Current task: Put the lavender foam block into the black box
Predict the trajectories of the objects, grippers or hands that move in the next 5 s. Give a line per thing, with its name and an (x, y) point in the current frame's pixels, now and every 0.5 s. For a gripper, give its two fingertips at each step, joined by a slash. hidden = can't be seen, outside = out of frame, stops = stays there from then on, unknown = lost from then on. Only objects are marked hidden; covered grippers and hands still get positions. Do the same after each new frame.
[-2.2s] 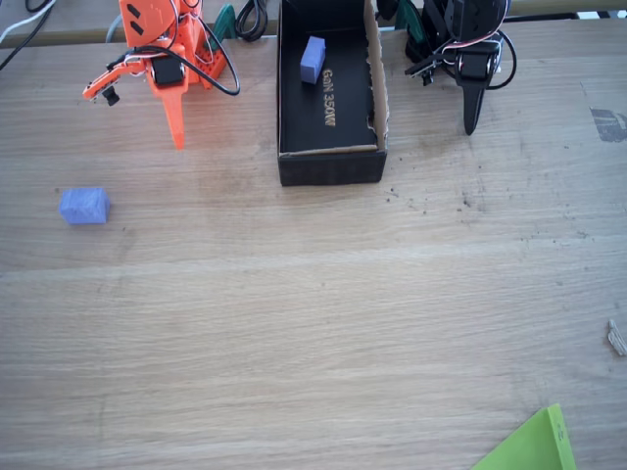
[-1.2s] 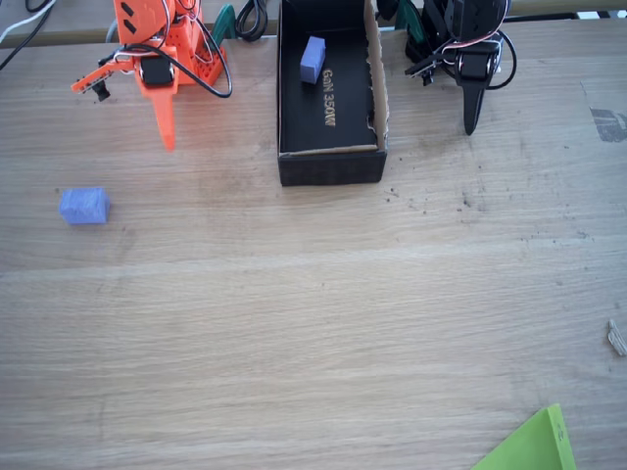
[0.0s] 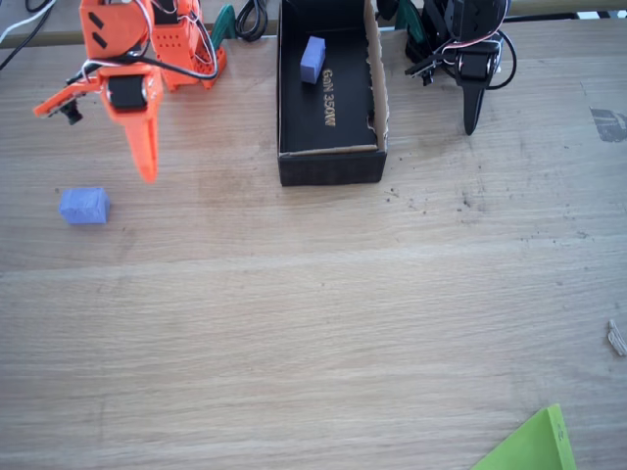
left gripper: (149, 182)/(152, 178) (130, 171)/(133, 167) (111, 160)/(115, 156) (92, 149)/(96, 145) (85, 157)/(90, 153) (78, 164)/(84, 161) (58, 192)/(85, 160) (54, 192)/(84, 156) (56, 191)/(81, 154) (63, 192)/(82, 154) (65, 203)/(83, 163)

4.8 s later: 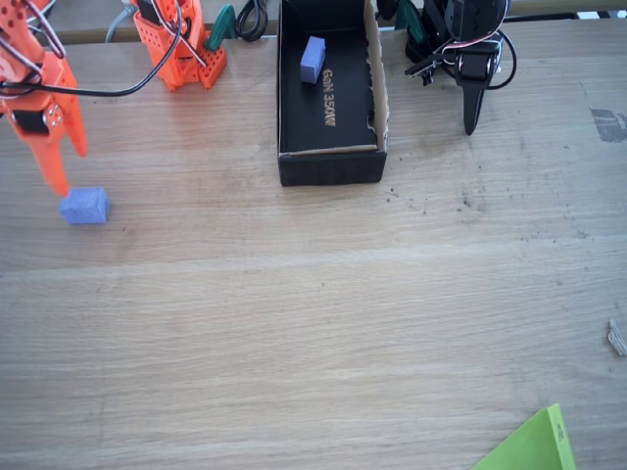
lavender foam block: (84, 206) (84, 206) (84, 208) (83, 212) (87, 172) (135, 121) (224, 108) (260, 115) (297, 123) (318, 127) (318, 127)
left gripper: (65, 196)/(82, 157) (65, 214)/(84, 173) (69, 230)/(87, 187) (78, 244)/(94, 197) (88, 187)/(95, 158) (140, 131)/(137, 108) (232, 107)/(214, 96) (254, 105)/(238, 95) (275, 103)/(263, 94) (257, 108)/(249, 100) (181, 123)/(179, 117)

